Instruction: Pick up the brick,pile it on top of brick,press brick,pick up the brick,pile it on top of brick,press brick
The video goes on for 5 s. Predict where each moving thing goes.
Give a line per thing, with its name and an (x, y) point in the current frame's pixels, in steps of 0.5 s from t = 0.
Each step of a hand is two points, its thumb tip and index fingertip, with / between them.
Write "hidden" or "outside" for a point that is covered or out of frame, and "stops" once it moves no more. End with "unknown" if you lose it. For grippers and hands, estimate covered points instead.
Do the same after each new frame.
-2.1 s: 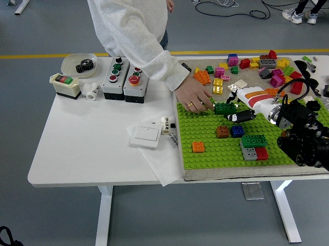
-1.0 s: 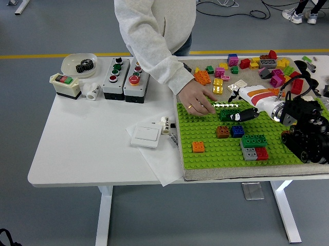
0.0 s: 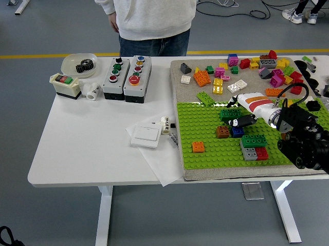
dark green 2x4 brick: (230, 115) (230, 115) (231, 116) (231, 116) (231, 114) (232, 111) (233, 103) (239, 113) (249, 126) (256, 126) (256, 130)
five-fingered robot hand: (225, 122)/(227, 107) (225, 122)/(229, 109) (226, 121)/(230, 110) (225, 120)/(230, 111) (226, 118)/(230, 109) (228, 115)/(232, 106) (229, 108)/(232, 97) (234, 119)/(236, 106) (246, 131)/(245, 118) (253, 132)/(253, 119) (252, 135)/(254, 123)

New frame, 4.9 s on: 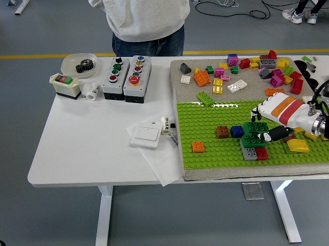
dark green 2x4 brick: (256, 129) (256, 136) stops
five-fingered robot hand: (252, 134)/(253, 121) (251, 141)/(254, 129) (252, 141)/(254, 129) (252, 142)/(254, 129) (251, 142)/(254, 130) (251, 141)/(253, 129) (253, 145)/(251, 129) (254, 146)/(249, 126) (255, 147)/(246, 121) (254, 142)/(245, 109) (258, 141)/(253, 113)

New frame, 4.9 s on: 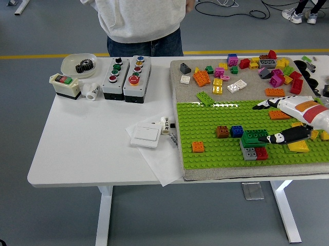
five-fingered robot hand: (259, 139)/(253, 108) (257, 152)/(253, 132) (254, 156)/(252, 137) (255, 159)/(253, 140) (256, 160)/(253, 141) (256, 161)/(253, 142) (256, 162)/(253, 143) (256, 162)/(254, 143) (256, 158)/(255, 138) (263, 130)/(262, 108) (279, 97)/(268, 88)
human hand on the left: outside (120, 44)/(118, 45) (139, 46)/(138, 48) (144, 45)/(143, 47) (144, 45)/(143, 47) (142, 45)/(142, 47) (142, 45)/(142, 47) (142, 45)/(142, 47) (140, 44)/(140, 45) outside outside
human hand on the right: (186, 10)/(187, 13) (221, 76)/(227, 87) (223, 93)/(233, 106) (223, 93)/(233, 106) (223, 93)/(233, 106) (223, 93)/(233, 107) (223, 94)/(233, 107) (223, 94)/(233, 107) (222, 93)/(233, 107) (173, 41)/(175, 49) outside

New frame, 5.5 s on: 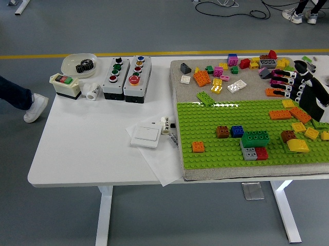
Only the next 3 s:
five-fingered robot hand: (297, 64)/(275, 71) (318, 50)/(285, 61) (320, 58)/(287, 68) (328, 62)/(297, 69) (328, 64)/(302, 72) outside outside

